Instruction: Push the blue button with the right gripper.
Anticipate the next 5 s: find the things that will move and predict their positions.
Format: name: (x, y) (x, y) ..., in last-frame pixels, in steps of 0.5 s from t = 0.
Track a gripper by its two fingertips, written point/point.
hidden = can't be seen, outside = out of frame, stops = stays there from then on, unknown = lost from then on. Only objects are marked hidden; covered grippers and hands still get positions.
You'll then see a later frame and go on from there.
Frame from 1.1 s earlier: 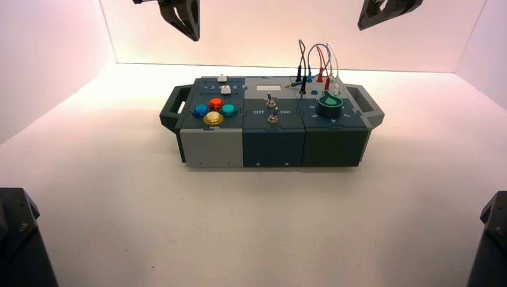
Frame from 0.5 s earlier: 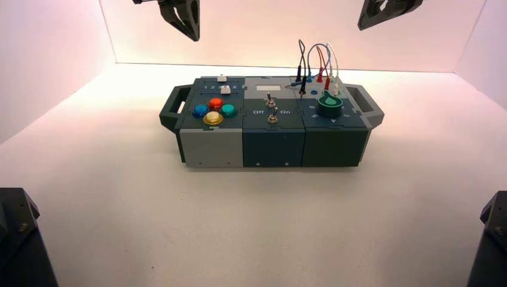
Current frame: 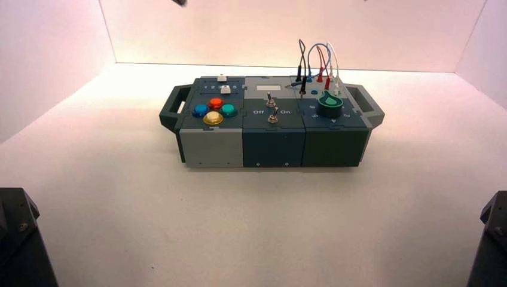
robot's right gripper: outside outside (270, 32)/(270, 32) (235, 56)/(235, 56) (200, 72)/(200, 72) (197, 88)/(197, 88) (199, 96)/(199, 96) (200, 101)/(200, 101) (201, 69)/(201, 69) (214, 74)/(214, 74) unknown

